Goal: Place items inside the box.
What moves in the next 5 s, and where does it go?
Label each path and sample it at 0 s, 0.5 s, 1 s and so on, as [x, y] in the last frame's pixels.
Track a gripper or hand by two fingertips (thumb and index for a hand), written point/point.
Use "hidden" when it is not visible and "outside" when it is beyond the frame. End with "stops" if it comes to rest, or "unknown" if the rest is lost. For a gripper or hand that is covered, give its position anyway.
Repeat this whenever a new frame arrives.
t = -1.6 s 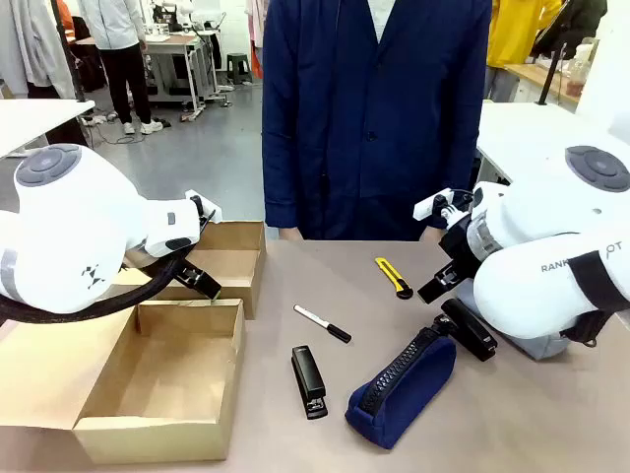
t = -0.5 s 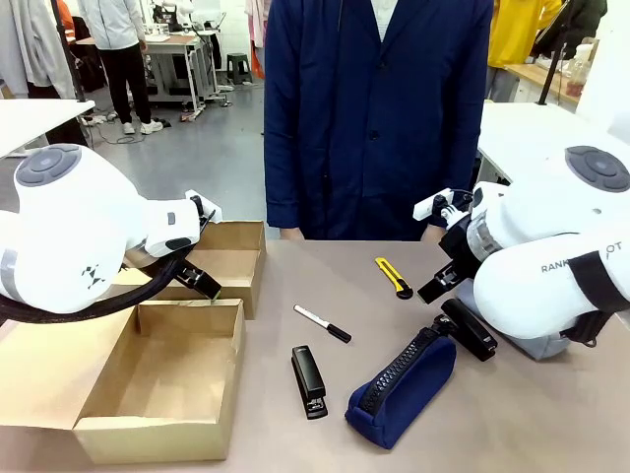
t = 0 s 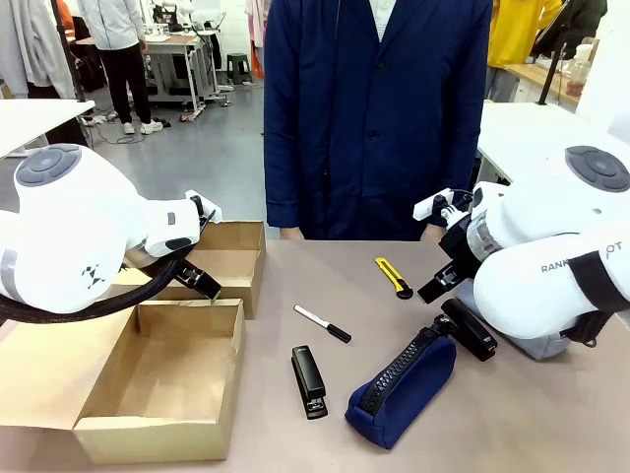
light grey pencil case: [518, 310] [518, 310] [518, 310] [518, 310] [518, 310] [518, 310] [518, 310] [516, 310] [477, 242] [383, 193] [304, 206]
hand on the left: [303, 253]/[294, 266] [303, 253]/[294, 266] [302, 253]/[293, 266] [302, 254]/[293, 266] [301, 255]/[292, 267] [301, 254]/[292, 267] [301, 252]/[292, 265] [300, 251]/[291, 264] [320, 222]/[316, 235] [342, 194]/[337, 208] [297, 201]/[285, 208]
hand on the right: [419, 249]/[426, 263] [418, 249]/[425, 263] [417, 249]/[424, 263] [416, 249]/[423, 263] [415, 248]/[422, 262] [439, 256]/[458, 267] [499, 280]/[547, 283] [495, 299]/[546, 300] [466, 226]/[500, 225] [362, 170]/[372, 185] [367, 191]/[372, 208]
robot's left gripper: [209, 294]/[176, 273] [217, 272]/[183, 256] [78, 222]/[80, 234] outside outside stops
robot's right gripper: [452, 272]/[420, 295] [469, 263]/[432, 277] [626, 234]/[611, 197] outside outside outside outside/[623, 211] outside outside outside [531, 299]/[499, 288]

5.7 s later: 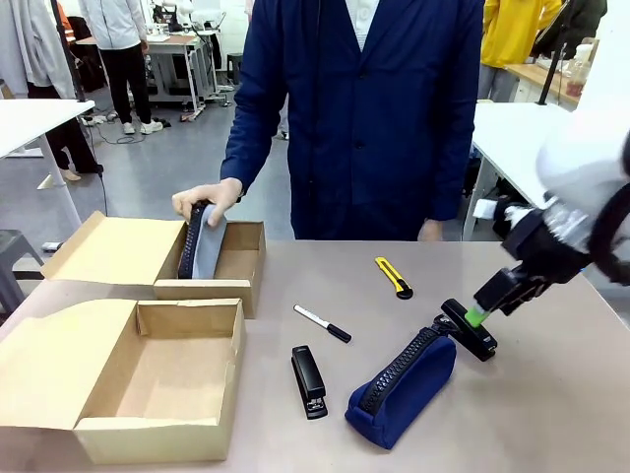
light grey pencil case: [203, 244] [205, 253] [208, 261] [208, 259] [209, 257] [209, 257] [209, 257] [209, 257] [209, 257] [209, 257] hidden
black stapler: [470, 329] [470, 329] [470, 329] [470, 329] [470, 329] [492, 314] [566, 312] [492, 316] [363, 332] [321, 379] [202, 369]
hand on the left: [212, 224]/[187, 216] [218, 241]/[189, 240] [224, 259]/[190, 265] [255, 233]/[234, 239] [286, 207]/[278, 214] outside outside [276, 243]/[267, 258] [287, 246]/[279, 261] [290, 246]/[282, 259] outside
hand on the right: [418, 245]/[424, 259] [414, 246]/[420, 260] [409, 246]/[415, 260] [403, 246]/[409, 260] [396, 245]/[402, 259] [390, 243]/[397, 257] [398, 246]/[405, 260] [398, 247]/[405, 260] outside outside outside
robot's right gripper: [499, 313]/[467, 321] [484, 322]/[455, 334] [479, 321]/[449, 332] [463, 332]/[457, 334] [467, 330]/[456, 333] [489, 317]/[476, 317] [587, 317]/[566, 313] [518, 314]/[498, 310] [340, 353]/[317, 347] [352, 381]/[328, 380] [213, 367]/[187, 369]

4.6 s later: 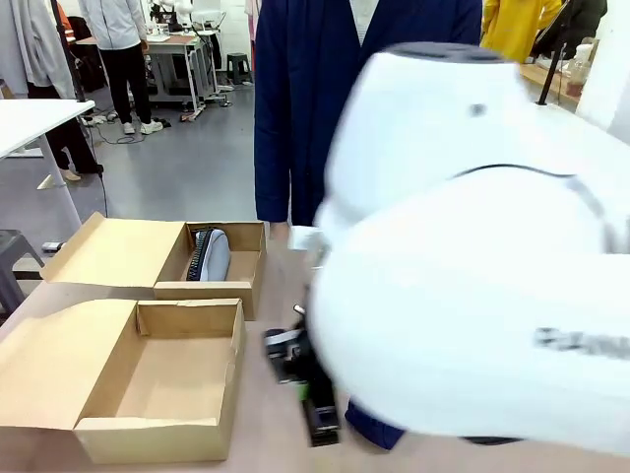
black stapler: [317, 390] [197, 368] [181, 364] [184, 358] [207, 384] [220, 399] stops
hand on the left: [290, 245]/[282, 258] outside [363, 201]/[359, 212] outside outside outside outside outside outside outside [293, 259]/[283, 272]
hand on the right: outside outside [365, 198]/[374, 211] outside outside outside outside [399, 247]/[406, 260] [402, 249]/[409, 263] stops
robot's right gripper: [332, 389]/[307, 389] [200, 367]/[174, 369] [191, 356]/[168, 356] [205, 351]/[161, 350] [214, 349]/[157, 348] [256, 343]/[191, 345] [444, 333]/[384, 320] outside outside outside outside

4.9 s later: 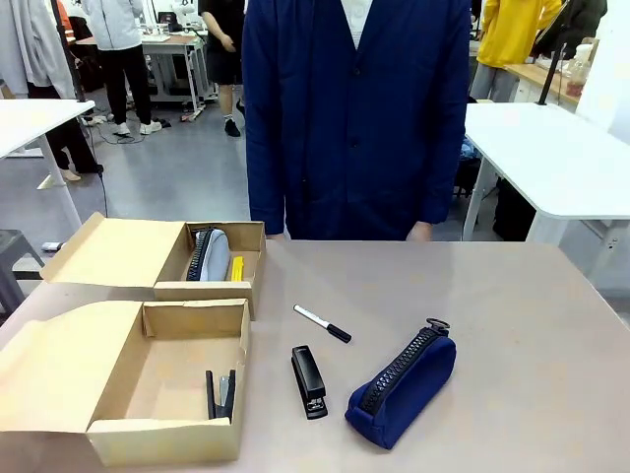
navy blue pencil case: [402, 385] [402, 385] [402, 385] [402, 385] [402, 385] [402, 385] [405, 385] [420, 385] [436, 385] [454, 382] [477, 376]
white marker with black cap: [323, 324] [323, 324] [323, 324] [306, 260] [273, 233] [243, 256] [250, 270] hidden hidden hidden hidden
hand on the left: [288, 255]/[280, 268] [310, 276]/[299, 288] [332, 298]/[318, 307] [311, 248]/[305, 260] [276, 226]/[274, 240] [243, 243]/[241, 259] [250, 251]/[243, 272] outside outside outside outside
hand on the right: [407, 246]/[413, 260] [395, 242]/[402, 255] [384, 237]/[391, 250] [389, 239]/[396, 252] [393, 241]/[400, 254] [394, 241]/[400, 254] [391, 238]/[398, 252] outside outside outside [408, 251]/[414, 265]
robot's right gripper: outside outside [609, 297]/[614, 279] [522, 311]/[531, 330] [457, 316]/[482, 361] [381, 334]/[418, 380] [387, 366]/[415, 398] [402, 377]/[417, 393] [410, 376]/[414, 381] [469, 364]/[469, 368] [482, 355]/[480, 358]

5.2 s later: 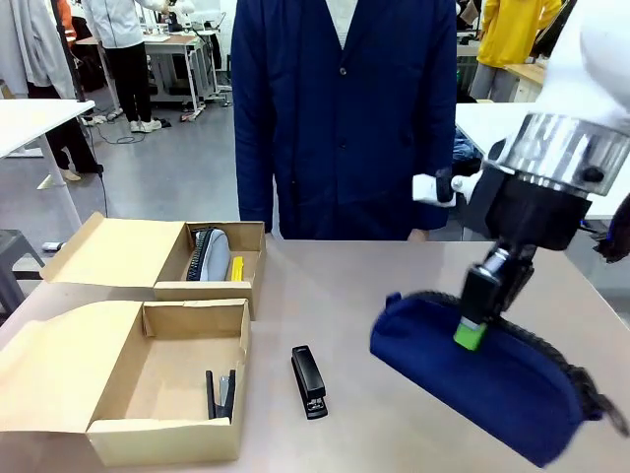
navy blue pencil case: [486, 373] [381, 346] [553, 351] [614, 352] [587, 361] [492, 358] [353, 346] [214, 334] [195, 343] [194, 361] [199, 369]
black stapler: [309, 381] [309, 381] [309, 381] [309, 343] [308, 278] hidden hidden hidden hidden hidden hidden
hand on the left: outside [310, 228]/[302, 235] [324, 300]/[310, 327] [327, 327]/[312, 348] [321, 277]/[309, 287] outside outside outside outside outside outside
robot's right gripper: [470, 346]/[466, 348] [381, 308]/[374, 307] [564, 315]/[554, 314] outside [625, 336]/[616, 334] [421, 316]/[413, 313] [223, 311]/[215, 309] [229, 295]/[221, 293] [206, 301]/[199, 300] [199, 339]/[192, 338] [209, 351]/[197, 349]

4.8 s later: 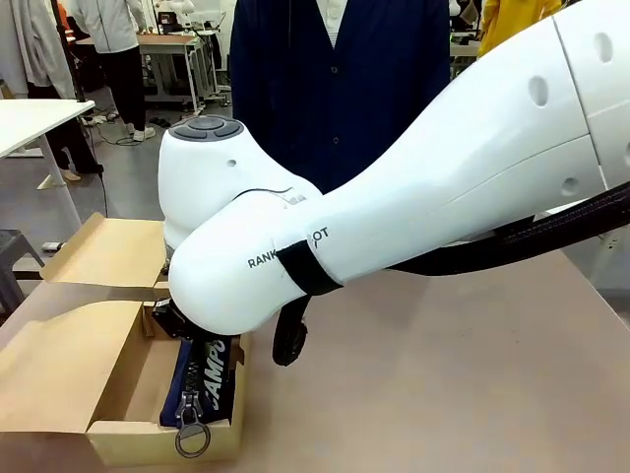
cardboard box with lid: [162, 264] [162, 264] [162, 264] [162, 264] [170, 265] [179, 265] [189, 266] [198, 266] [208, 267] stops
hand on the left: outside outside outside outside outside outside outside outside [264, 221]/[257, 228] [264, 220]/[257, 228] [250, 200]/[255, 212]
hand on the right: outside outside outside [368, 217]/[372, 234] [350, 225]/[354, 241] [326, 236]/[332, 249] [303, 247]/[309, 258] [280, 258]/[286, 267] [256, 269]/[264, 275] [248, 272]/[256, 279] [290, 243]/[294, 251]
robot's right gripper: [204, 350]/[198, 349] [233, 351]/[178, 342] [225, 347]/[179, 337] [246, 303]/[185, 283] [373, 239]/[336, 167] [388, 242]/[353, 170] [388, 242]/[353, 170] [414, 254]/[383, 180] [528, 300]/[507, 232] [603, 379]/[574, 317] [602, 382]/[571, 320]

